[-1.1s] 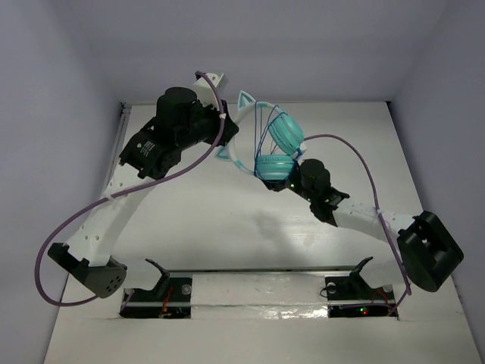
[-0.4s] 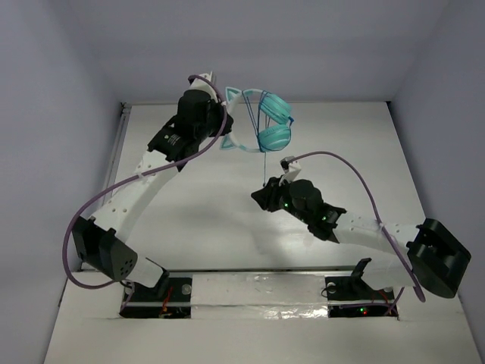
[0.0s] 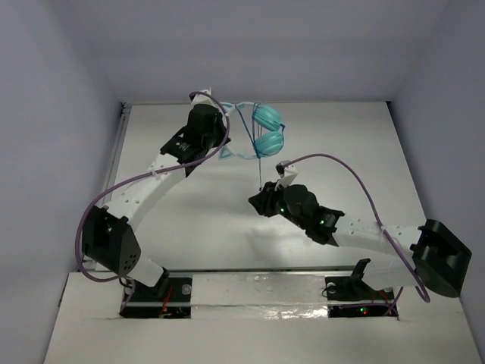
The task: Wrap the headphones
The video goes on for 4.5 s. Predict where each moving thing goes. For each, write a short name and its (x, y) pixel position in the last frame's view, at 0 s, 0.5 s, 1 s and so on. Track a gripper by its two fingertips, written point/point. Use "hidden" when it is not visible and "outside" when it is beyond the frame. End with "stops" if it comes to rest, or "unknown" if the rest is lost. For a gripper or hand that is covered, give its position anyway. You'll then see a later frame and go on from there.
teal cat-ear headphones with blue cable: (255, 131) (256, 160) (266, 175) (268, 179) (269, 180) (266, 177) (260, 173) (264, 164) (269, 159) (269, 158)
robot's left gripper: (222, 132)/(226, 131) (228, 164)/(231, 163) (238, 175)/(242, 175) (241, 178)/(244, 178) (240, 181)/(243, 181) (239, 175)/(242, 175) (234, 174)/(238, 173) (235, 162)/(238, 162) (243, 157)/(247, 157) (228, 147)/(245, 145)
robot's right gripper: (248, 200)/(252, 199) (238, 196)/(242, 196) (243, 189)/(247, 189) (251, 186)/(255, 187) (249, 186)/(258, 189) (246, 181)/(256, 184) (259, 182)/(259, 182) (310, 186)/(310, 186) (312, 192)/(324, 196) (318, 185)/(333, 191)

